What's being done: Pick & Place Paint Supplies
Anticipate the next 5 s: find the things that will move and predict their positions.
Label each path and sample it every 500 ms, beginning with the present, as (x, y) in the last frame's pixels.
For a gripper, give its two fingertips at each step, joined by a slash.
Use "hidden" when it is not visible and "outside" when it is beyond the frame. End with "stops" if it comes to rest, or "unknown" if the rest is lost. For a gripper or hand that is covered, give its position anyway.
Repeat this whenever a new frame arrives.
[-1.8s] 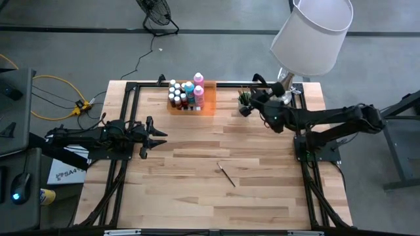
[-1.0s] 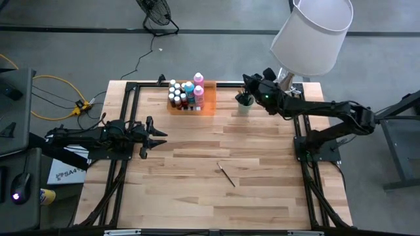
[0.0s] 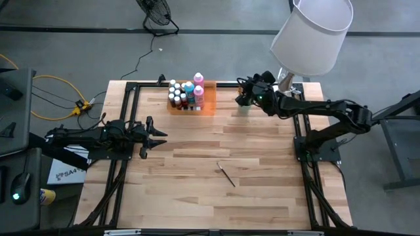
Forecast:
thin black paintbrush: (226, 175) (226, 175) (226, 175) (226, 175) (226, 175) (226, 175) (226, 175) (226, 175) (228, 172) (229, 167) hidden
robot's right gripper: (243, 81)/(247, 77) (239, 104)/(245, 97) (225, 144)/(228, 138) (217, 161)/(220, 156) (216, 165)/(220, 160) (215, 167)/(219, 162) (217, 165)/(219, 162) (217, 164)/(219, 163) (218, 164)/(218, 164) (217, 159)/(217, 159) (239, 121)/(239, 121)

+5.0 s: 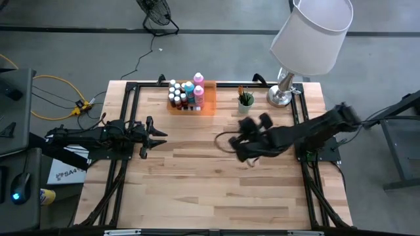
robot's right gripper: (239, 121)/(239, 121) (256, 104)/(256, 104) (247, 85)/(247, 85) (247, 83)/(247, 83) (244, 86)/(246, 85) (247, 96)/(253, 91) (253, 138)/(253, 131) (258, 140)/(257, 133) (260, 141)/(259, 133) stops

